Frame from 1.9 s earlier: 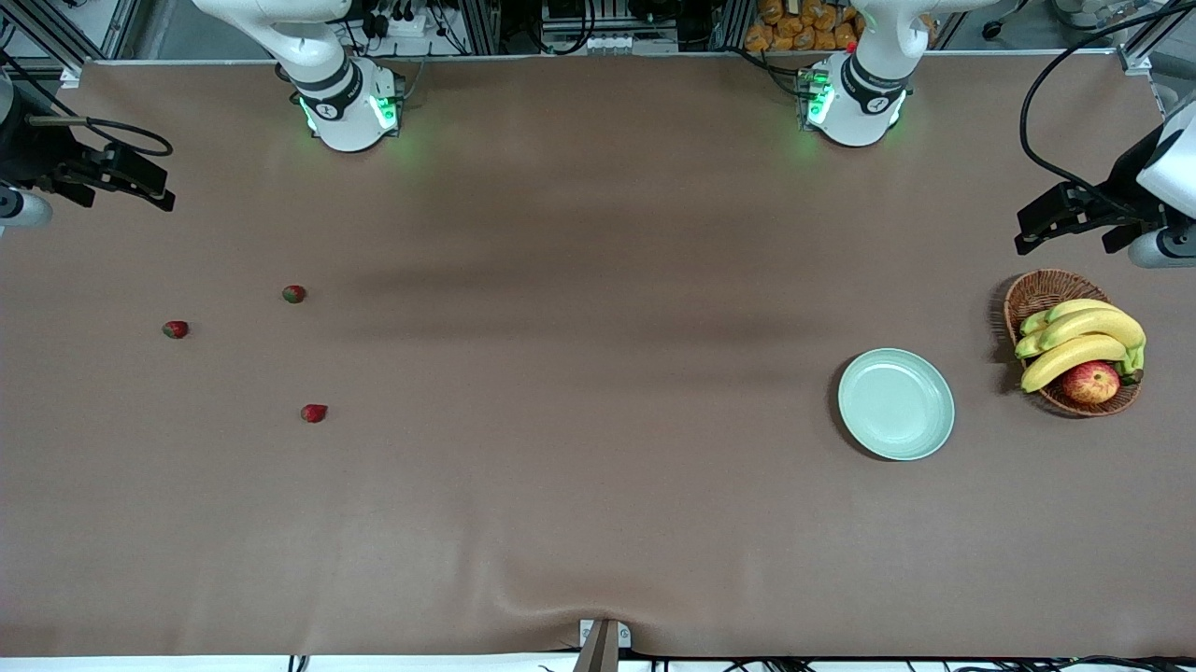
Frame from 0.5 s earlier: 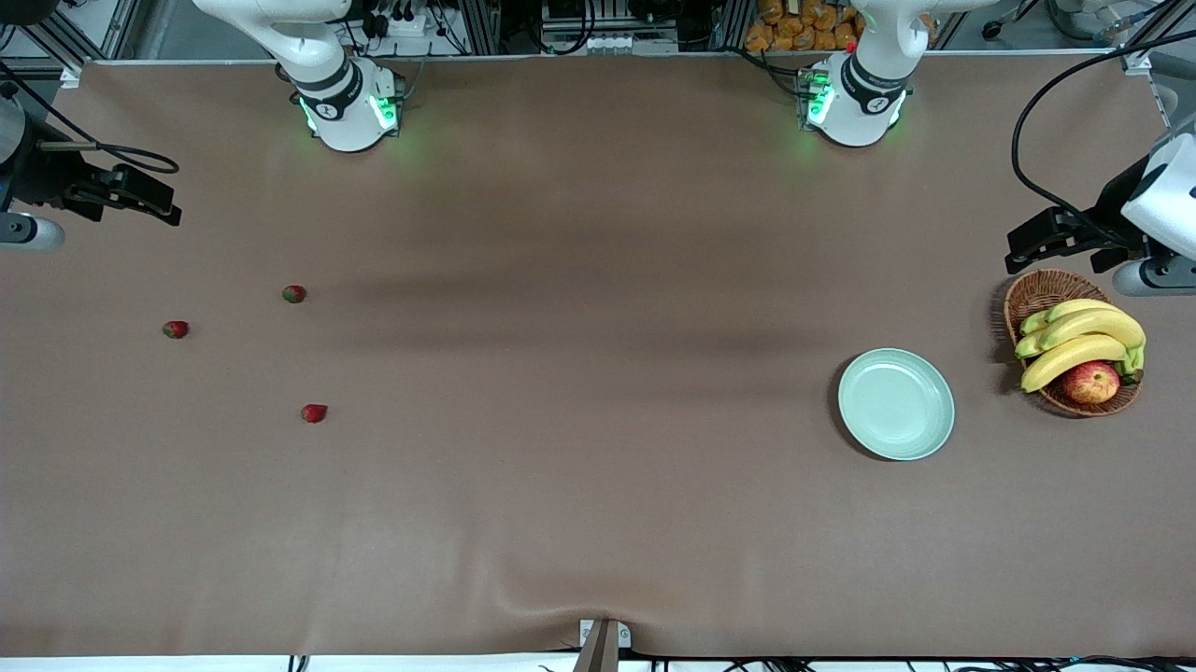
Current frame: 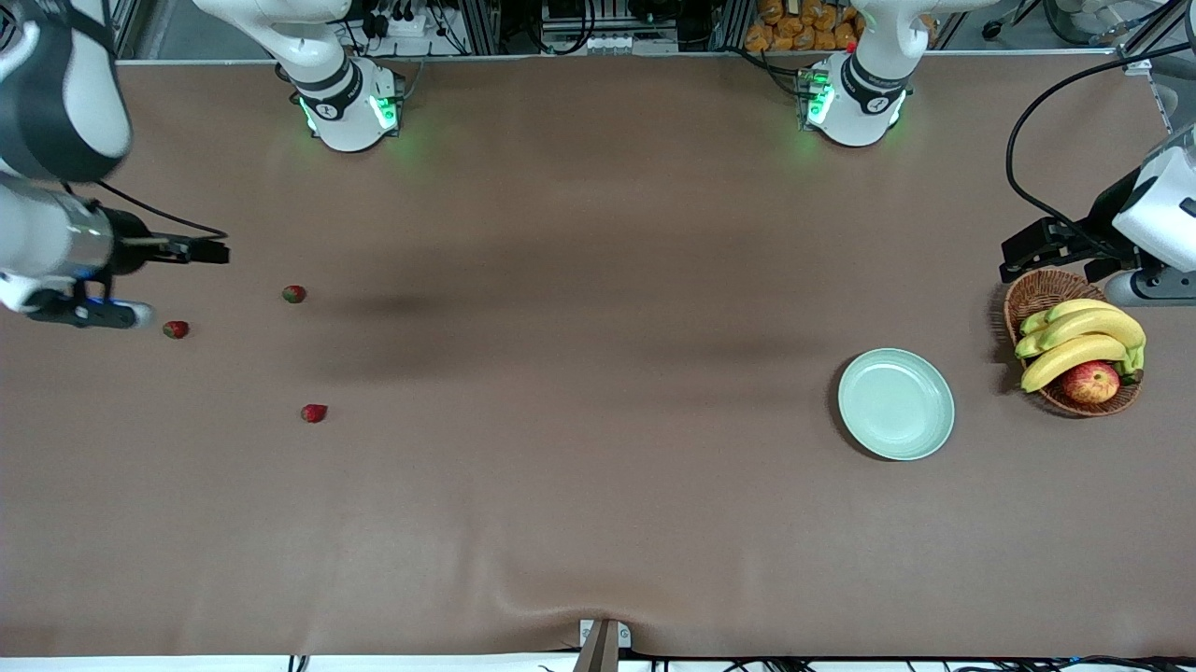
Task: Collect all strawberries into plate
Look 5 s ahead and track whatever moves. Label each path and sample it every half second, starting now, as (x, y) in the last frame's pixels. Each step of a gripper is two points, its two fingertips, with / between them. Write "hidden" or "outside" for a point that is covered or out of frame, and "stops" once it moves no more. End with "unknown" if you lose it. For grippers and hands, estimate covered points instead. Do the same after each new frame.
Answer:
robot's left gripper: (1004, 278)/(1082, 276) (1003, 279)/(1081, 278) (984, 291)/(1061, 292) (982, 297)/(1060, 298) (976, 299)/(1052, 301) (973, 304)/(1049, 306) (972, 308)/(1048, 310) (968, 310)/(1044, 313) (967, 313)/(1043, 316) (969, 314)/(1044, 316) (962, 320)/(1036, 321)
robot's right gripper: (163, 245)/(224, 251) (212, 252)/(266, 258) (253, 275)/(302, 280) (257, 287)/(305, 290) (247, 288)/(293, 292) (264, 285)/(308, 287) (280, 279)/(307, 280) (290, 283)/(305, 283) (329, 321)/(345, 319) (412, 335)/(429, 332) (500, 348)/(516, 346)

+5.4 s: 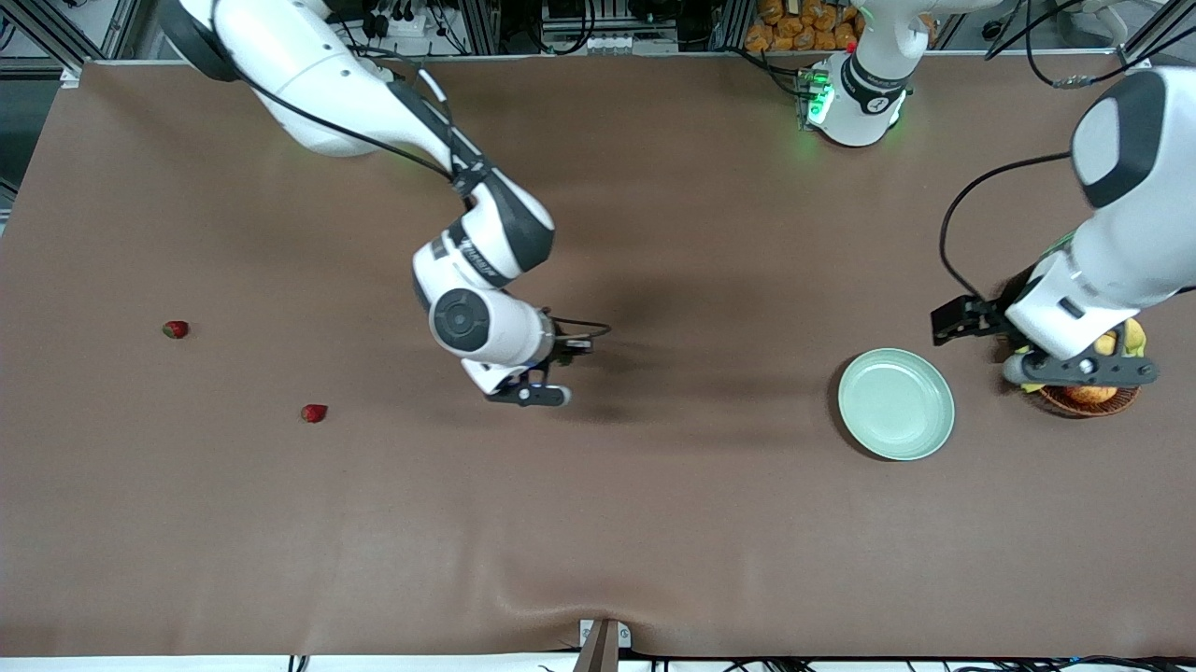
robot's left gripper: (937, 340)/(1007, 343) (911, 355)/(978, 359) (871, 369)/(934, 372) (812, 380)/(871, 382) (779, 375)/(836, 373) (714, 373)/(768, 367) (647, 378)/(698, 376) (616, 372)/(662, 373) (625, 376)/(662, 378) (641, 389)/(657, 391) (721, 414)/(739, 416)
robot's right gripper: (560, 345)/(577, 346) (646, 345)/(660, 350) (670, 348)/(681, 358) (652, 365)/(661, 377) (631, 367)/(658, 398) (536, 388)/(574, 419) (361, 416)/(405, 436) (279, 404)/(327, 418) stops

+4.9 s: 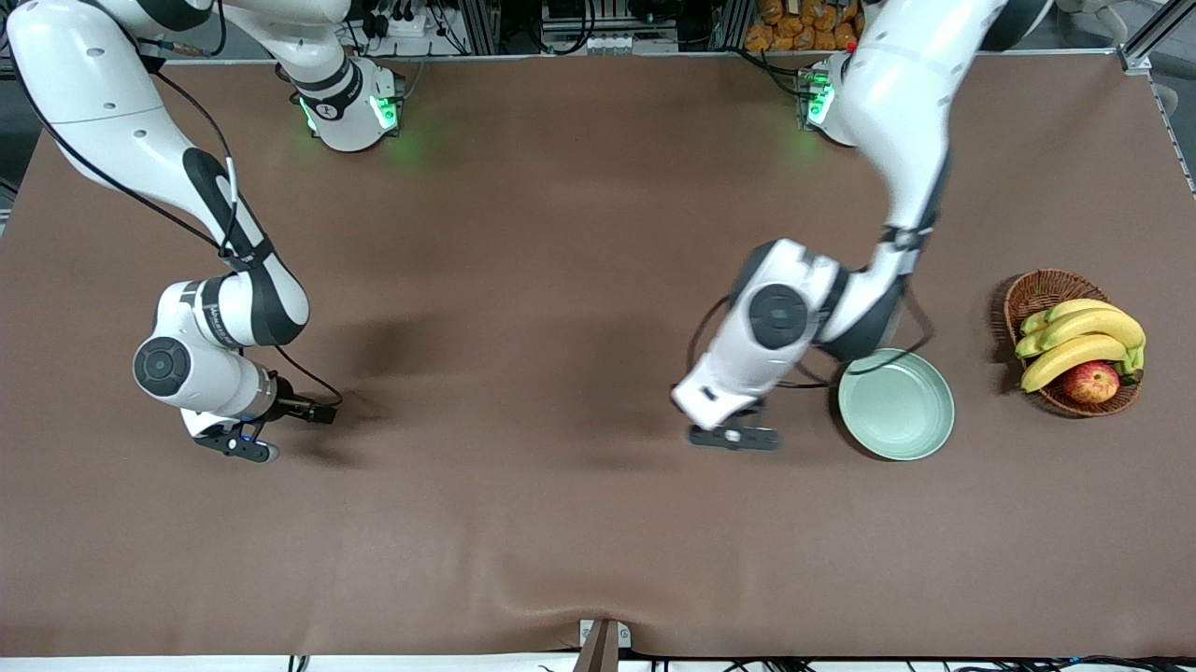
bright red strawberry: (314, 413) (314, 413) hidden hidden hidden hidden hidden (613, 398) (613, 398) (613, 398) hidden
robot's left gripper: (698, 415)/(716, 416) (810, 409)/(829, 409) (894, 404)/(911, 404) (884, 408)/(918, 407) (945, 416)/(1004, 414) (908, 405)/(968, 409) (873, 390)/(931, 395) (782, 387)/(838, 385) (670, 396)/(722, 383) (612, 397)/(659, 382) (595, 401)/(639, 385)
robot's right gripper: (284, 397)/(328, 411) (292, 399)/(327, 410) (308, 405)/(323, 409) (414, 413)/(429, 417) (518, 402)/(532, 410) (595, 393)/(608, 403) (598, 386)/(621, 403) (529, 395)/(567, 425) (393, 414)/(439, 437) (268, 411)/(317, 427) (130, 390)/(183, 404)

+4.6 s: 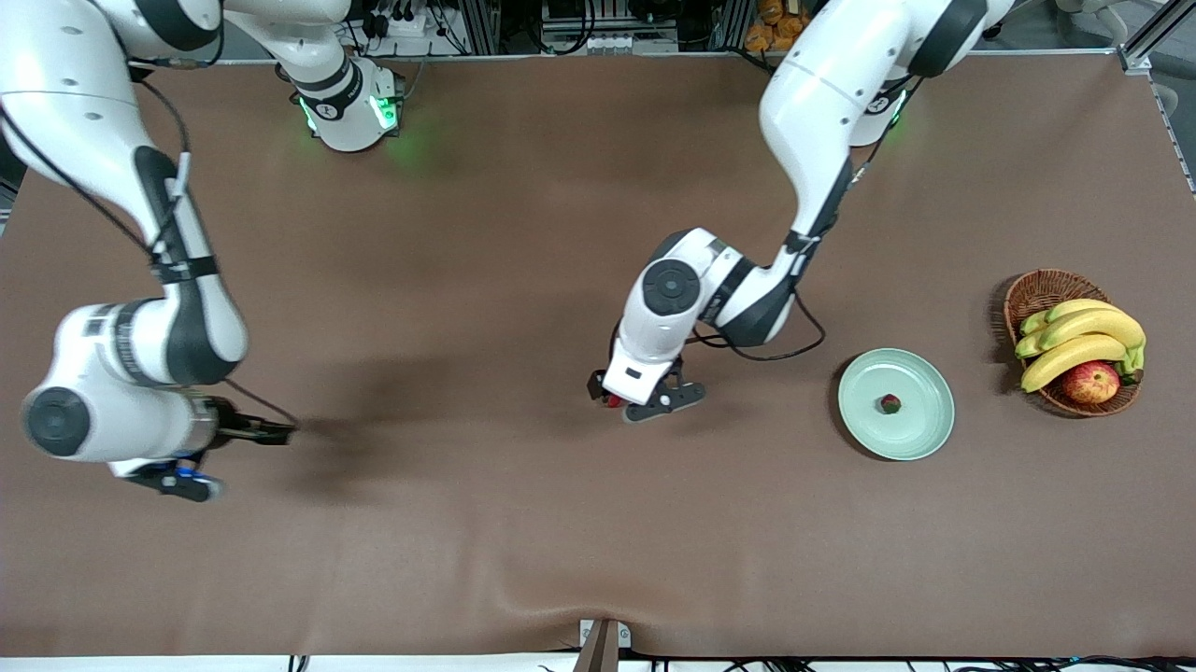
bright red strawberry: (613, 398) hidden hidden hidden hidden hidden hidden hidden hidden (878, 431) (878, 431)
robot's left gripper: (604, 397)/(650, 382) (597, 404)/(638, 390) (600, 409)/(634, 397) (606, 408)/(628, 401) (617, 416)/(632, 411) (703, 425)/(719, 421) (833, 430)/(850, 428) (869, 428)/(888, 426) (868, 436)/(924, 432) (868, 423)/(929, 420) (861, 414)/(922, 410)
robot's right gripper: (233, 410)/(284, 425) (111, 376)/(163, 392) (132, 323)/(175, 340) (140, 310)/(180, 327) (157, 312)/(196, 328) (162, 312)/(191, 324) (175, 317)/(189, 322) (233, 362)/(248, 364) (363, 387)/(379, 387) (482, 385)/(498, 385) (564, 377)/(579, 384)

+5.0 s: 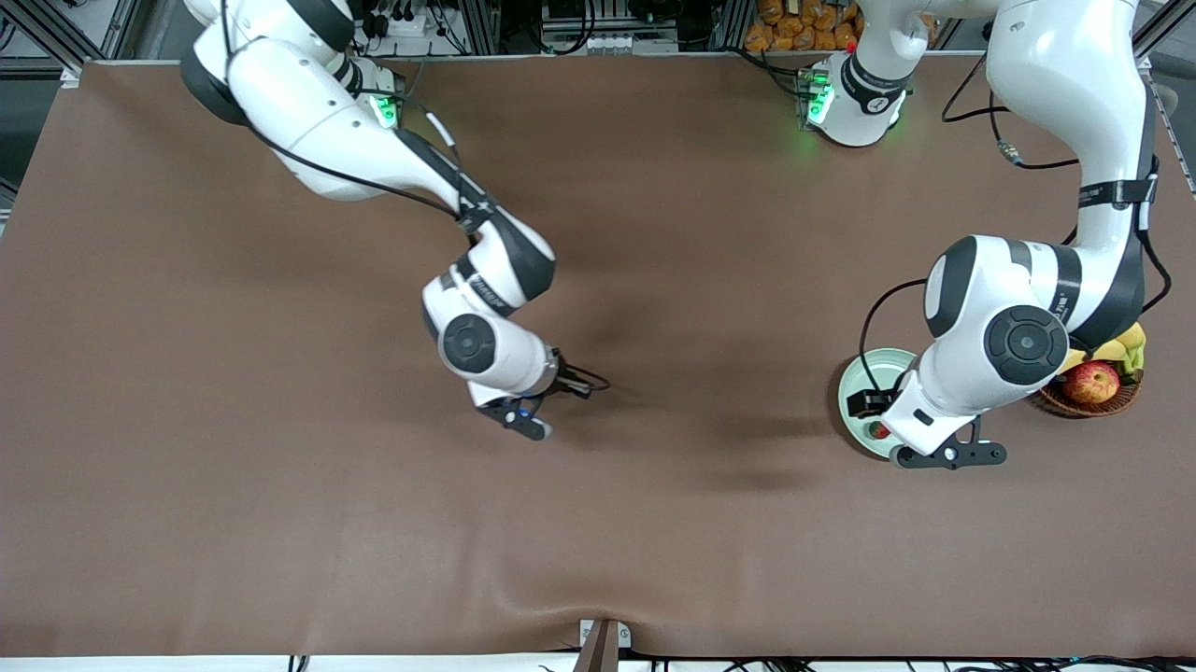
robot's left gripper: (862, 414)/(922, 410) (817, 409)/(875, 401) (755, 414)/(809, 401) (658, 404)/(707, 383) (611, 388)/(655, 366) (597, 388)/(639, 367) (603, 389)/(636, 373) (602, 394)/(628, 381) (595, 388)/(619, 376) (598, 387)/(617, 378) (608, 396)/(624, 388)
robot's right gripper: (563, 377)/(578, 384) (609, 369)/(623, 378) (584, 382)/(624, 406) (488, 392)/(538, 408) (325, 388)/(387, 388) (172, 347)/(244, 340) (82, 285)/(155, 279) (67, 253)/(141, 255) (61, 231)/(135, 234) (37, 225)/(114, 228) (38, 224)/(114, 227)

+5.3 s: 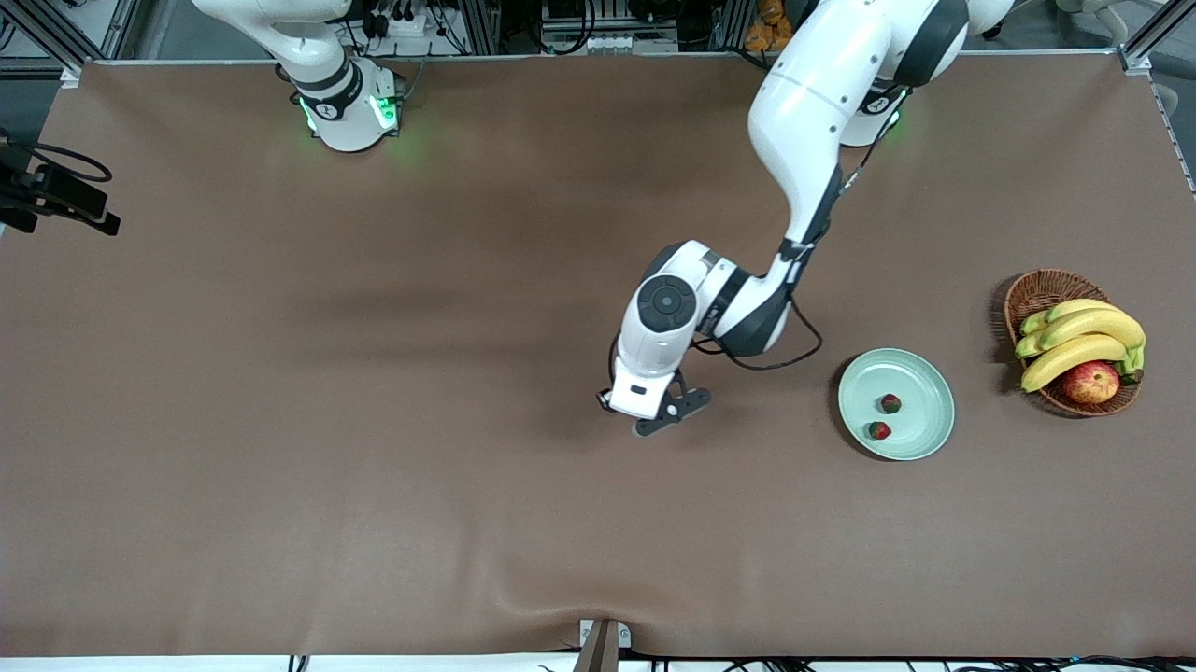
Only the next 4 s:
robot's left gripper: (621, 407)/(637, 399) (700, 430)/(717, 420) (805, 420)/(825, 413) (873, 402)/(892, 398) (867, 395)/(887, 392) (859, 401)/(909, 394) (938, 389)/(1001, 380) (987, 296)/(1061, 291) (990, 260)/(1063, 257)

